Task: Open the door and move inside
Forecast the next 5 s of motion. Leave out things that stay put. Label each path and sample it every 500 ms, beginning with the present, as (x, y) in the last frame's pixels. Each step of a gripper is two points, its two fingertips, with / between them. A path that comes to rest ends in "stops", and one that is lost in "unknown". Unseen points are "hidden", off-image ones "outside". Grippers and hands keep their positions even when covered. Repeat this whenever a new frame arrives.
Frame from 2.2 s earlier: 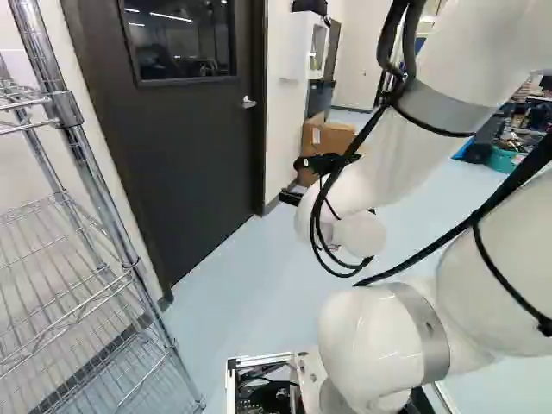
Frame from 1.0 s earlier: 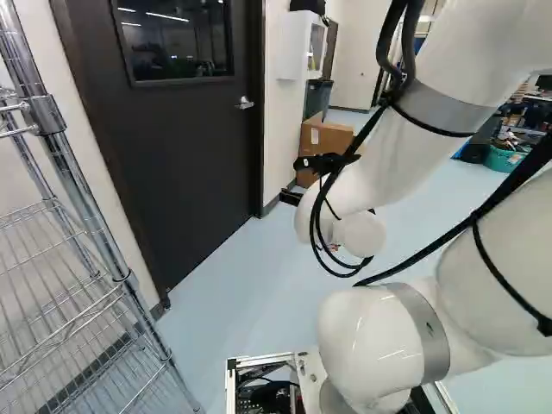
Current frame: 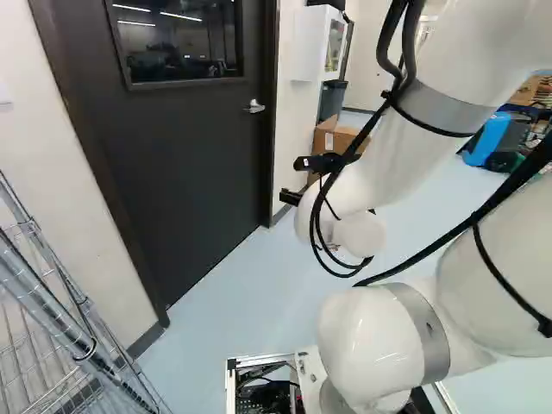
dark door with window: (173, 124) (187, 126) (195, 128) (188, 134) (175, 141) stops
robot's right gripper: (286, 187)/(323, 186) (286, 187)/(323, 186) (286, 187)/(323, 186) (286, 187)/(323, 186) (286, 187)/(323, 186) (285, 185)/(322, 184) (285, 171)/(321, 170) (284, 157)/(319, 155) (280, 144)/(315, 139) (276, 134)/(308, 124) (272, 127)/(302, 113)

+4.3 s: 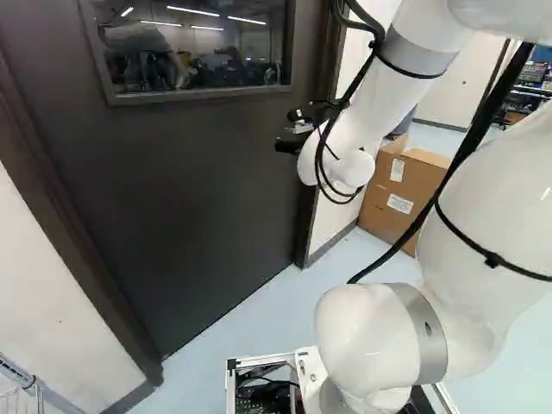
robot's right gripper: (278, 137)/(311, 129) (273, 130)/(305, 117) (270, 124)/(299, 108) (269, 123)/(297, 108) (267, 132)/(293, 117) (265, 141)/(291, 126) (265, 149)/(290, 135) (264, 158)/(289, 144) (264, 166)/(289, 153) (265, 171)/(290, 159) (268, 166)/(294, 152)

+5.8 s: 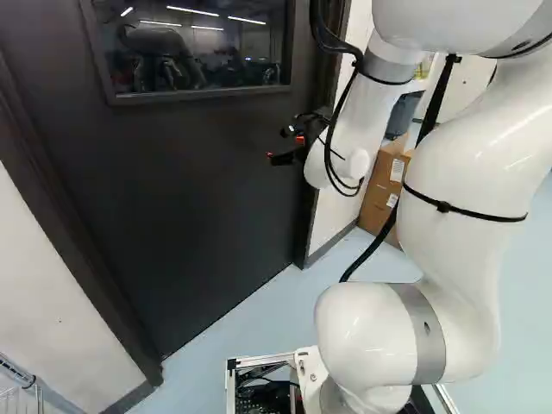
robot's right gripper: (269, 152)/(295, 138) (269, 143)/(296, 128) (269, 135)/(297, 119) (271, 125)/(301, 109) (272, 113)/(301, 97) (270, 109)/(298, 92) (269, 117)/(297, 101) (269, 126)/(296, 111) (269, 135)/(295, 120) (269, 143)/(295, 129) (269, 151)/(294, 138)

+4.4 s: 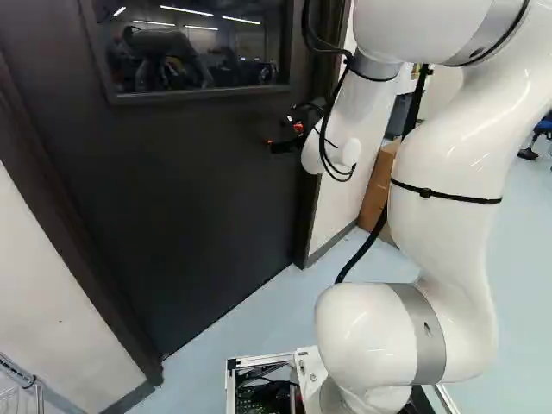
dark door with window: (172, 142) (172, 142) (170, 141) (167, 140) (163, 139) (158, 138) (153, 137) (149, 136) stops
robot's right gripper: (269, 141)/(294, 128) (269, 149)/(294, 136) (268, 155)/(292, 143) (263, 160)/(286, 147) (251, 160)/(271, 145) (240, 158)/(259, 142) (231, 156)/(249, 139) (223, 155)/(239, 137) (221, 157)/(238, 139) (222, 159)/(240, 142) (227, 162)/(247, 146)

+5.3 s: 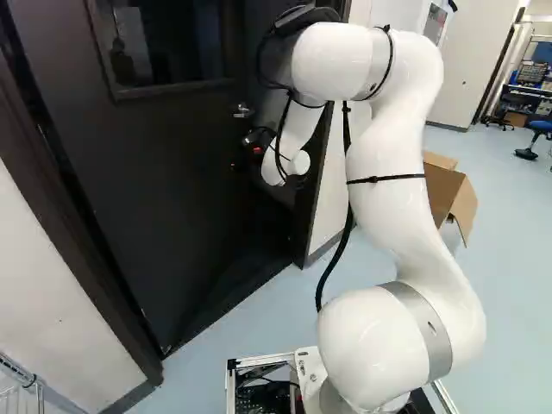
dark door with window: (145, 135) (145, 135) (145, 135) (145, 135) (145, 135) (145, 135) (145, 135) (144, 136) (142, 139) (143, 143) (150, 147)
robot's right gripper: (232, 164)/(254, 150) (242, 168)/(266, 156) (253, 172)/(280, 163) (266, 175)/(295, 170) (274, 179)/(305, 175) (279, 180)/(312, 176) stops

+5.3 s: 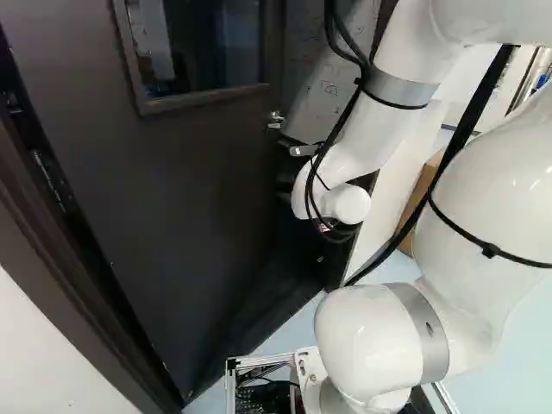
dark door with window: (154, 150) (156, 154) (156, 155) (156, 155) (156, 155) (155, 155) (152, 154) (147, 152) (141, 151) (136, 150) (132, 149)
robot's right gripper: (281, 180)/(315, 177) (281, 180)/(315, 177) (278, 179)/(312, 176) (272, 177)/(305, 174) (263, 174)/(296, 172) (253, 173)/(285, 170) (241, 173)/(273, 169) (228, 173)/(260, 167) (217, 173)/(249, 166) (206, 173)/(238, 166) (194, 173)/(226, 165)

